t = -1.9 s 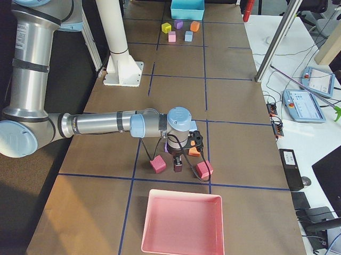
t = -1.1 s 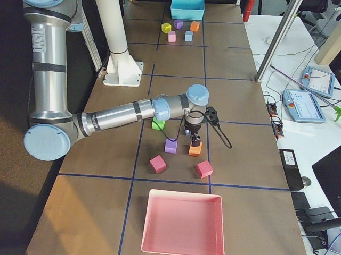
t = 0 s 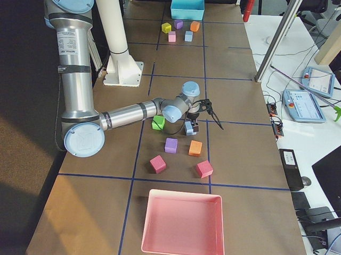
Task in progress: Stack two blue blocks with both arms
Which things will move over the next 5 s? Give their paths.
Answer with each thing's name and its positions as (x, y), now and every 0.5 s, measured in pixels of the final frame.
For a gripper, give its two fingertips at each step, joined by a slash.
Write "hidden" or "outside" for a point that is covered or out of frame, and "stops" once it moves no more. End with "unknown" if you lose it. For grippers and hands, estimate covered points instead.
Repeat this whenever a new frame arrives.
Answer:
light blue block: (191, 128) (193, 124) (195, 121) (196, 105) (195, 78) (193, 73) stops
left gripper: (196, 131)/(191, 123) (195, 128)/(193, 120) (194, 125)/(194, 117) (193, 109)/(195, 102) (191, 81)/(194, 75) (189, 76)/(192, 70) (190, 78)/(191, 73) (198, 95)/(199, 89) (207, 111)/(206, 105) (201, 141)/(199, 133) (179, 177)/(175, 169)

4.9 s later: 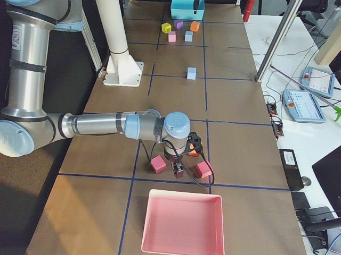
light blue block: (189, 36) (189, 36) (189, 36) (189, 36) (189, 36) (191, 44) (195, 54) (196, 62) (192, 66) stops
right gripper: (195, 14)/(196, 10) (192, 24)/(193, 20) (189, 34)/(190, 30) (189, 38)/(189, 34) (189, 38)/(189, 34) (192, 47)/(192, 42) (195, 57)/(195, 52) (196, 66)/(196, 60) (193, 70)/(193, 64) (193, 71)/(193, 64) (196, 56)/(196, 49)

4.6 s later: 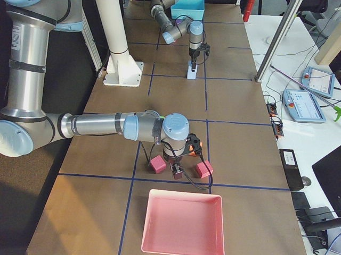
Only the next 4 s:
right gripper: (193, 71)/(193, 64) (197, 53)/(197, 47) (201, 35)/(201, 29) (204, 21)/(205, 16) outside outside outside outside outside

